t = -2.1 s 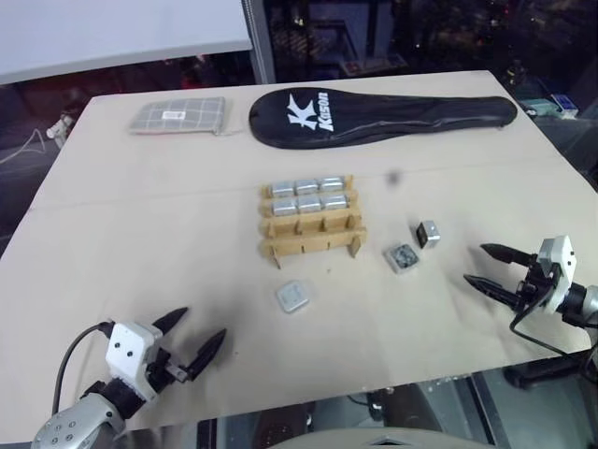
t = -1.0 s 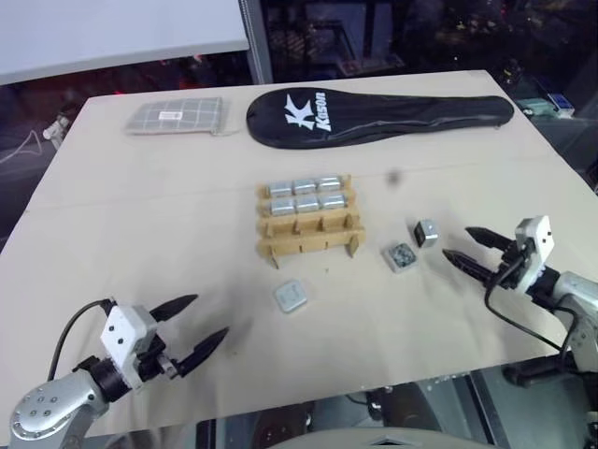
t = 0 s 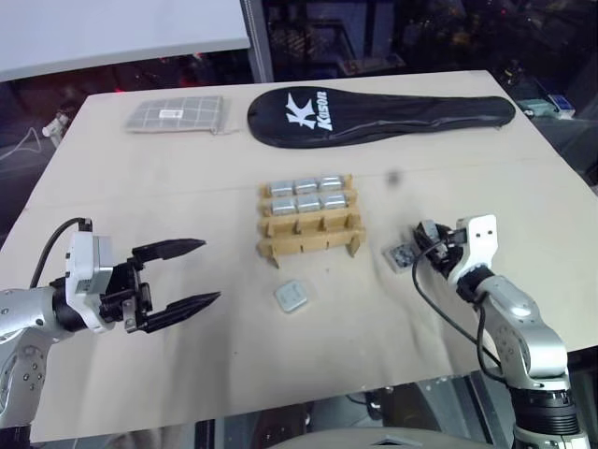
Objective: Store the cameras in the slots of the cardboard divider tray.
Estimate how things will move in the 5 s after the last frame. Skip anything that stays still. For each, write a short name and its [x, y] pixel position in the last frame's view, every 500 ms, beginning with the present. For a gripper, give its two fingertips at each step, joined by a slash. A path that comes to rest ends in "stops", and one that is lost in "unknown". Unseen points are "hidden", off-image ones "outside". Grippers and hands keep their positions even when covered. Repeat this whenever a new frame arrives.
small silver and black camera: [427, 234] [409, 239] [313, 202] [276, 219] [282, 226] [284, 229] [291, 227] stops
small silver cube camera: [401, 258] [395, 258] [395, 261] [395, 261] [395, 261] [395, 261] [399, 261] [397, 261] [396, 261] [387, 252] [370, 230]
left gripper: [206, 242]/[221, 293] [204, 243]/[217, 295] [194, 236]/[210, 284] [177, 239]/[197, 290] [171, 240]/[195, 290] [170, 239]/[195, 286] [186, 239]/[208, 287] [201, 229]/[217, 278] [205, 229]/[220, 277] [219, 216]/[235, 261] [256, 182]/[275, 222]
right gripper: [431, 224]/[414, 233] [416, 227]/[397, 239] [311, 185]/[303, 207] [269, 205]/[264, 225] [277, 213]/[274, 232] [274, 198]/[279, 243] [363, 189]/[345, 232] [419, 233]/[386, 261] [407, 248]/[380, 273] [391, 237]/[372, 263] [368, 213]/[359, 243]

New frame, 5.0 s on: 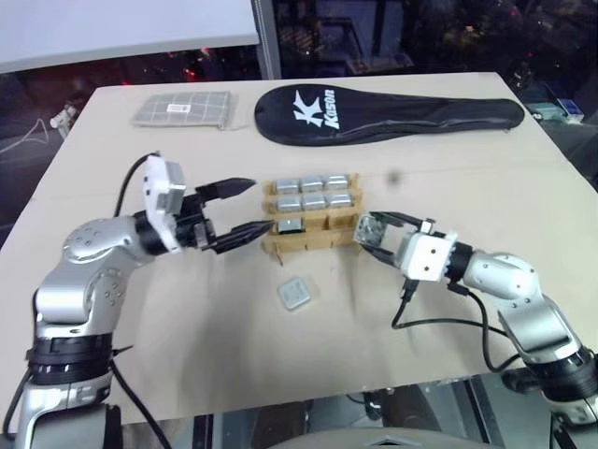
small silver cube camera: [370, 230] [322, 215] [312, 220] [307, 223] [313, 217] [320, 203] [321, 198] [323, 205] [324, 212] [324, 218] [321, 224]
left gripper: [256, 182]/[275, 222] [303, 186]/[319, 219] [310, 195]/[319, 220] [307, 205]/[317, 221] [311, 202]/[321, 217] [319, 191]/[327, 206] [320, 187]/[328, 201] [322, 193]/[330, 207] [324, 200]/[331, 215] [325, 204]/[332, 225] [315, 208]/[324, 247]
right gripper: [368, 213]/[359, 243] [317, 198]/[314, 229] [306, 203]/[306, 236] [306, 204]/[304, 238] [352, 194]/[341, 242] [466, 215]/[448, 257] [491, 248]/[487, 297] [489, 248]/[485, 296] [489, 247]/[484, 294] stops

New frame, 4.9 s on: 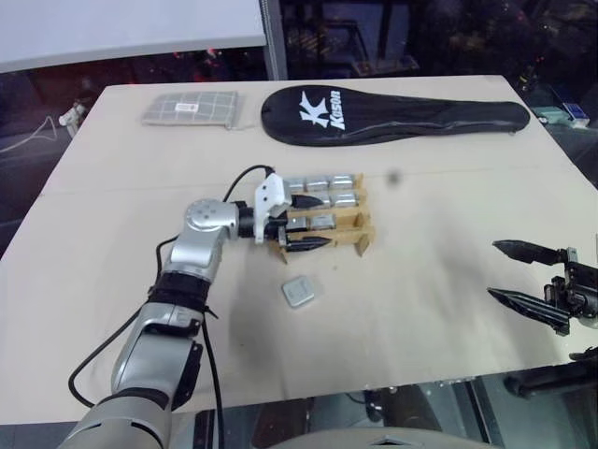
small silver cube camera: [298, 291] [298, 291] [297, 291] [297, 292] [292, 292] [320, 256] [317, 223] [309, 219] [311, 220] [320, 224] [357, 212]
left gripper: [324, 202]/[332, 240] [280, 230]/[292, 275] [255, 253]/[268, 302] [225, 267]/[239, 319] [213, 273]/[227, 326] [259, 237]/[273, 276] [309, 213]/[320, 244] [306, 200]/[316, 228] [309, 205]/[318, 225] [320, 213]/[329, 224] [357, 205]/[366, 220]
right gripper: [492, 242]/[487, 289] [490, 250]/[486, 297] [415, 256]/[415, 303] [328, 264]/[333, 310] [289, 278]/[292, 307] [318, 240]/[319, 271] [315, 204]/[319, 236] [306, 201]/[311, 234] [310, 202]/[313, 246] [334, 205]/[330, 258] [460, 234]/[441, 282]

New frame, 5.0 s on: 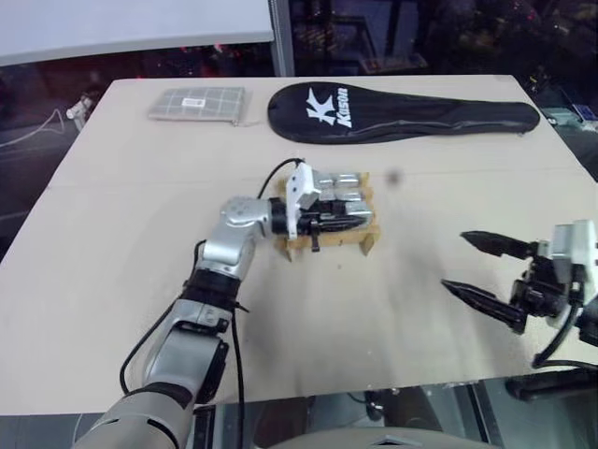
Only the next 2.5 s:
left gripper: [357, 205]/[366, 220] [364, 196]/[374, 211] [361, 196]/[369, 211] [352, 189]/[361, 209] [342, 177]/[353, 206] [332, 165]/[345, 202]
right gripper: [460, 234]/[441, 282] [498, 258]/[478, 306] [502, 254]/[481, 301] [504, 251]/[481, 297] stops

